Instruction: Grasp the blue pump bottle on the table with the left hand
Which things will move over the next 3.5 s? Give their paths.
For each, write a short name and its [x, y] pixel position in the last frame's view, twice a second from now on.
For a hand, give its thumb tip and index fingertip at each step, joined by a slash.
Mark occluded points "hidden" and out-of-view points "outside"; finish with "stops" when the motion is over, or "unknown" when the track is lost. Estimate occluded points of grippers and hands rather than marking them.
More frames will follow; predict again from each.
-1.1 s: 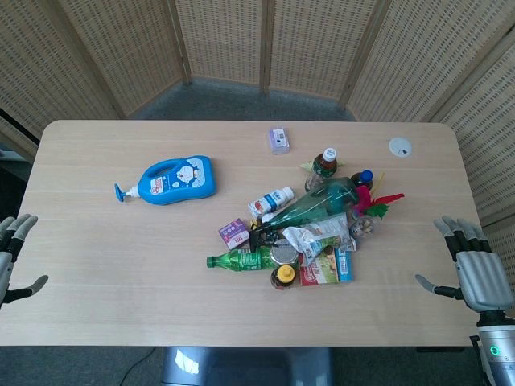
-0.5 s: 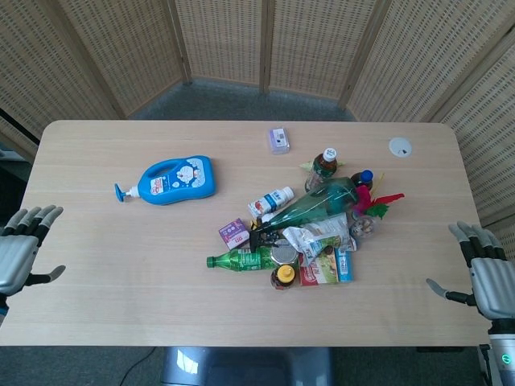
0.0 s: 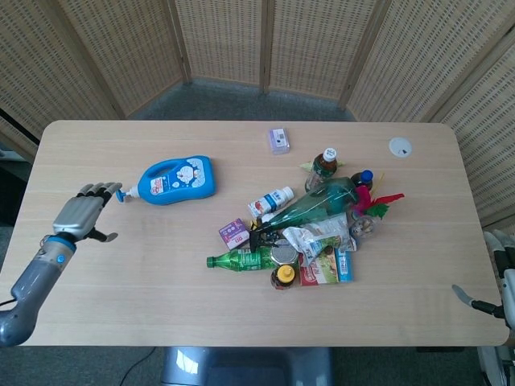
blue pump bottle: [174, 182] [174, 182] [174, 182] [179, 181] [184, 190] [181, 205] [174, 193] [149, 139]
left robot hand: [117, 234]/[121, 184] [162, 216]/[165, 171] [175, 209]/[177, 165] [178, 210]/[179, 166] [179, 220]/[186, 175] [169, 233]/[184, 189] [163, 223]/[176, 177] [139, 187]/[136, 123]
right robot hand: [452, 285]/[484, 232] [472, 288]/[512, 237] [490, 294]/[513, 243] [491, 294]/[513, 244] [496, 295]/[513, 246] [501, 297]/[513, 248] [498, 297]/[513, 247] [476, 295]/[513, 244]

